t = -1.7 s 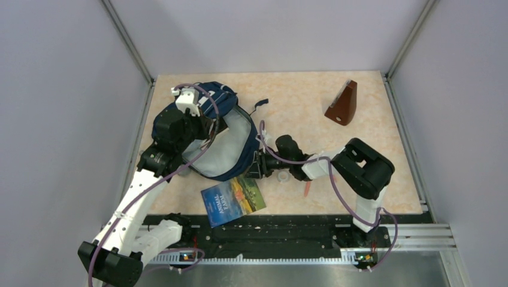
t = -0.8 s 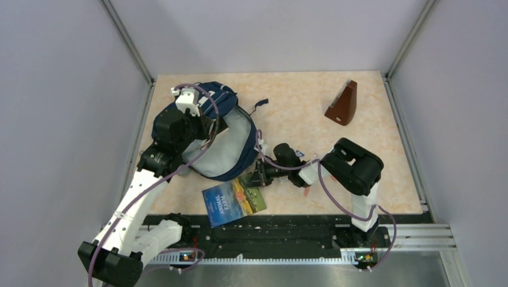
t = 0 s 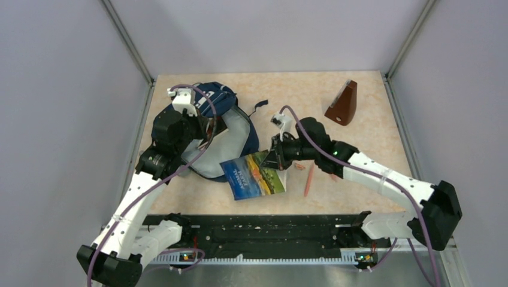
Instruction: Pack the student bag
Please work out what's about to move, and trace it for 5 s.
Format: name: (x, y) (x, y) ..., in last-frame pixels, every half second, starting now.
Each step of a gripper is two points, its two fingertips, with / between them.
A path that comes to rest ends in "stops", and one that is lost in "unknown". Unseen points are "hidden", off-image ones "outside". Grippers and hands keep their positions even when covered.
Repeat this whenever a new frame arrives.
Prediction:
Animal Farm book: (253, 174) (246, 155) (243, 165) (234, 167) (241, 187) (247, 201) (246, 203) (237, 210) (230, 214) (225, 213) (219, 215)
robot's right gripper: (260, 164)/(260, 164) (255, 134)/(255, 134) (254, 156)/(255, 156) (240, 159)/(250, 155) (259, 152)/(272, 149) (257, 174)/(267, 172) (255, 186)/(262, 180) (251, 199)/(255, 193) (246, 204)/(249, 200) (243, 208)/(245, 205) (242, 205)/(243, 204)

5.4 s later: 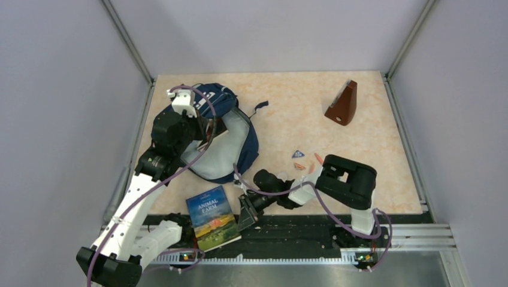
Animal Farm book: (214, 219) (214, 219) (213, 218) (218, 217) (233, 203) (230, 173) (223, 145) (216, 128) hidden hidden hidden
robot's right gripper: (237, 229)/(238, 228) (230, 226)/(236, 223) (225, 226)/(231, 224) (232, 222)/(232, 222) (250, 211)/(250, 211) (249, 172)/(249, 172) (232, 154)/(232, 154) (223, 135)/(223, 135) (214, 127)/(214, 127) (210, 126)/(218, 126) (228, 137)/(239, 133)

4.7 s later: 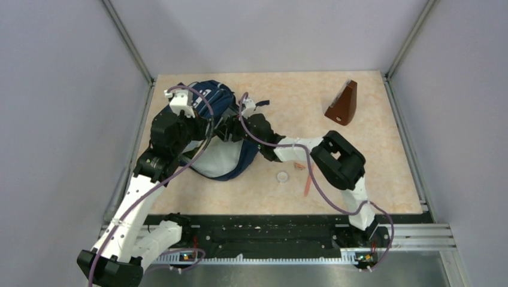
navy blue backpack: (206, 130) (206, 130) (206, 130) (206, 130) (209, 129) (221, 131) (231, 134) stops
robot's left gripper: (208, 120)/(208, 120) (207, 120)/(207, 120) (208, 120)/(208, 120) (208, 120)/(208, 120) (214, 120)/(214, 120) (247, 125)/(247, 125) (261, 129)/(276, 135) (228, 158)/(246, 161) (213, 187)/(232, 182) (208, 184)/(223, 180) (214, 183)/(224, 181)
robot's right gripper: (214, 131)/(223, 128) (240, 138)/(252, 134) (235, 167)/(247, 163) (235, 173)/(250, 171) (249, 160)/(249, 160) (275, 148)/(275, 148) (288, 146)/(288, 146) stops

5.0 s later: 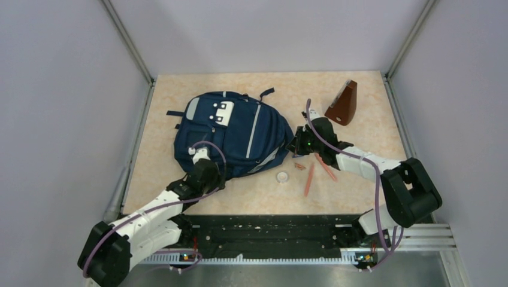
robot's left gripper: (215, 183)/(223, 181) (221, 181)/(221, 181) (223, 182)/(223, 182) (232, 181)/(232, 181) (245, 181)/(245, 181) (260, 183)/(260, 183) (256, 177)/(263, 177) (231, 183)/(245, 179) (229, 183)/(243, 176) (231, 183)/(242, 177) (235, 179)/(235, 179)
robot's right gripper: (287, 147)/(288, 147) (286, 148)/(286, 148) (286, 148)/(286, 148) (285, 153)/(285, 153) (276, 158)/(277, 158) (265, 167)/(265, 167) (270, 167)/(277, 165) (267, 181)/(277, 175) (254, 183)/(263, 178) (255, 179)/(261, 176) (258, 177)/(259, 177)

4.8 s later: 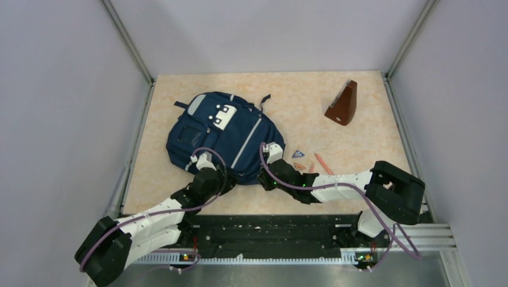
navy blue backpack: (225, 137) (223, 137) (221, 138) (221, 139) (221, 139) (222, 140) (222, 142) (222, 143) (221, 144) stops
robot's left gripper: (234, 180)/(237, 179) (233, 179)/(233, 179) (222, 177)/(222, 177) (207, 175)/(220, 170) (239, 168)/(256, 177) (256, 164)/(269, 176) (264, 169)/(267, 171) (263, 171)/(263, 171) (241, 173)/(241, 173) (219, 170)/(231, 173) (251, 155)/(262, 160)
robot's right gripper: (258, 177)/(259, 177) (263, 173)/(263, 173) (273, 162)/(274, 162) (271, 164)/(271, 164) (271, 167)/(271, 167) (274, 169)/(274, 169) (276, 169)/(276, 169) (277, 160)/(277, 160) (276, 149)/(276, 149) stops

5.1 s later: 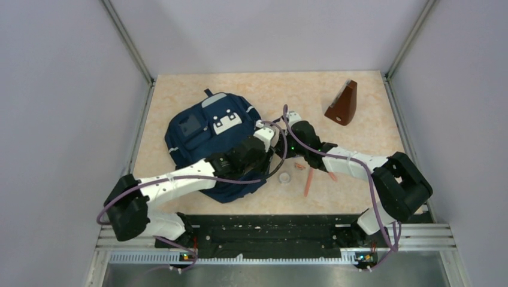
navy blue backpack: (218, 146) (218, 147) (217, 148) (214, 149) (211, 151) stops
robot's left gripper: (257, 155)/(268, 162) (259, 155)/(265, 158) (256, 161)/(256, 161) (243, 167)/(243, 167) (237, 169)/(237, 169) (230, 169)/(246, 174) (223, 162)/(241, 166) (210, 165)/(230, 166) stops
robot's right gripper: (274, 149)/(275, 149) (274, 149)/(275, 149) (273, 149)/(274, 149) (267, 141)/(267, 141) (262, 139)/(262, 139) (267, 141)/(275, 138) (268, 152)/(276, 142) (250, 166)/(253, 153) (248, 164)/(251, 152) (248, 161)/(251, 150) (241, 157)/(242, 147)

